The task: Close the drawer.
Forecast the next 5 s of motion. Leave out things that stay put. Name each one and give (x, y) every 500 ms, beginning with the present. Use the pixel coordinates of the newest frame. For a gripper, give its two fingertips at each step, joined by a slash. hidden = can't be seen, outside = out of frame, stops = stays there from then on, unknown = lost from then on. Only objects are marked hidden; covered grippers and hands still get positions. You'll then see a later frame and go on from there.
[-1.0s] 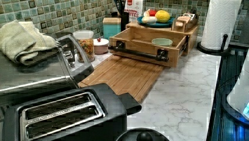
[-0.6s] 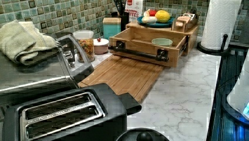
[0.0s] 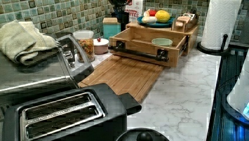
wooden drawer with black handle: (149, 46) (149, 46) (149, 46) (149, 46) (149, 46) (149, 46) (149, 46) (151, 44) (156, 40) (159, 37) (160, 37)
small light green bowl: (162, 43) (162, 43) (162, 43) (162, 43) (162, 43) (162, 43) (162, 43) (164, 41) (169, 36) hidden hidden
black robot gripper: (121, 18)/(123, 18) (121, 37)/(123, 36) (122, 51)/(125, 51) (120, 61)/(123, 60) (122, 62)/(124, 61) (124, 62)/(127, 61) (127, 62)/(130, 61) (132, 59)/(134, 58) (139, 52)/(141, 51) (144, 48)/(147, 48) (146, 46)/(148, 46)

